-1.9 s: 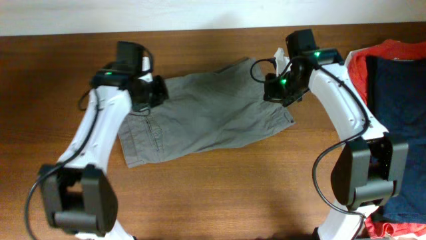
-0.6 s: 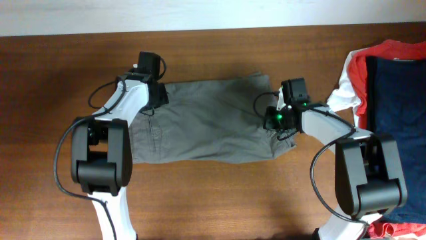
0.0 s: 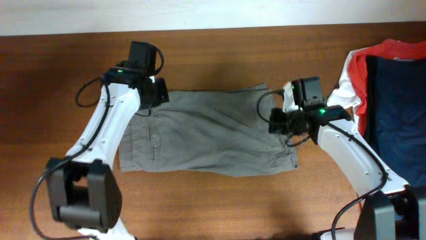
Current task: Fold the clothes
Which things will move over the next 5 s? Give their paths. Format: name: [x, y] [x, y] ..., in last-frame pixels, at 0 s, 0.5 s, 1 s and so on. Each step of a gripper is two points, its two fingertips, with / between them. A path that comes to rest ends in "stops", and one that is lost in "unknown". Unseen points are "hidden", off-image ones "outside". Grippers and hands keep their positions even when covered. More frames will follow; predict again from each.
grey shorts: [207, 132] [207, 132] [207, 132] [207, 132] [207, 132] [207, 132] [206, 132] [204, 132] [203, 135] [203, 144] [211, 143]
robot's left gripper: [155, 98]/[155, 98] [131, 116]/[131, 116] [131, 100]/[131, 100] [126, 93]/[126, 93] [103, 132]/[129, 123] [122, 149]/[140, 142] [133, 145]/[133, 145] [145, 97]/[145, 97] [139, 109]/[139, 109] [147, 114]/[147, 114] [180, 105]/[180, 105]
robot's right gripper: [270, 123]/[271, 123] [257, 101]/[257, 101] [223, 149]/[223, 149] [233, 152]/[236, 152] [276, 124]/[305, 131] [276, 124]/[305, 131] [276, 124]/[305, 131] [272, 124]/[293, 130] [189, 158]/[189, 158] [184, 134]/[184, 134] [268, 132]/[268, 133]

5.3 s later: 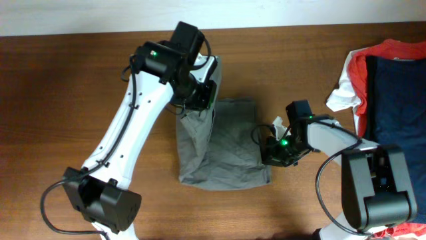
grey shorts: [220, 141] [198, 148] [200, 148] stops
robot's left gripper: [209, 105]/[209, 105] [201, 127]/[201, 127] [208, 126]/[209, 126] [188, 126]/[214, 124] [192, 102]/[192, 102] [208, 115]/[208, 115] [209, 148]/[209, 148] [203, 178]/[203, 178] [229, 162]/[229, 162] [215, 141]/[215, 141] [232, 177]/[232, 177]
robot's right gripper: [260, 162]/[260, 163] [233, 170]/[234, 170] [271, 136]/[274, 137] [287, 126]/[292, 129] [216, 144]/[216, 144] [224, 175]/[224, 175] [236, 136]/[236, 136] [240, 129]/[241, 129] [271, 78]/[293, 90] stops

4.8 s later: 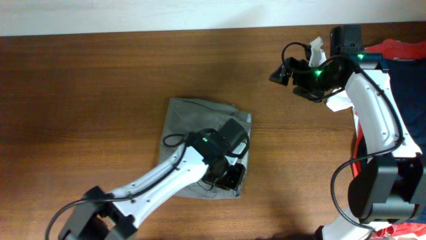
grey shorts: [203, 149] [203, 149] [203, 149] [203, 149] [199, 145] [184, 119] [180, 107] [181, 107] [182, 107] [109, 79] [89, 76]
robot's left gripper: [233, 184]/[233, 184] [229, 178]/[229, 178] [219, 161]/[224, 163] [157, 167]/[187, 163] [245, 183]/[245, 183] [172, 166]/[172, 166] [132, 124]/[161, 110] [149, 148]/[173, 138] [161, 142]/[161, 142] [86, 85]/[87, 85] [37, 102]/[69, 98]

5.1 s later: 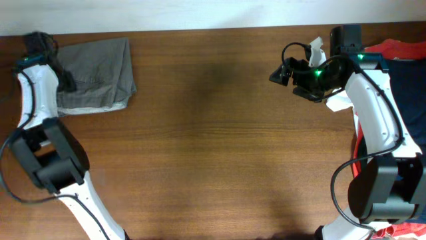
robot's left gripper: [32, 97]/[65, 91] [128, 90]/[128, 90] [62, 59]/[62, 59] [50, 113]/[50, 113] [67, 92]/[67, 92] [59, 115]/[59, 115] [43, 51]/[77, 32] stops
robot's right gripper: [271, 78]/[293, 90] [271, 78]/[293, 90] [271, 78]/[293, 90] [271, 78]/[293, 90] [271, 78]/[293, 90] [271, 78]/[293, 90] [271, 78]/[293, 90] [271, 78]/[293, 90] [249, 93]/[282, 84] [311, 143]/[353, 134] [295, 145]/[329, 140]

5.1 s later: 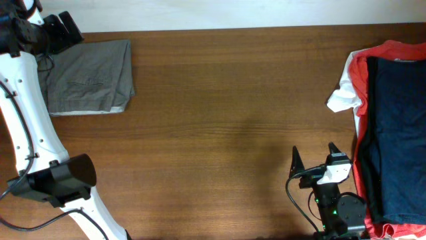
robot's left gripper: [44, 51]/[78, 33] [44, 51]/[78, 33] [9, 37]/[59, 17] [40, 194]/[94, 180] [108, 139]/[144, 141] [112, 152]/[149, 153] stops

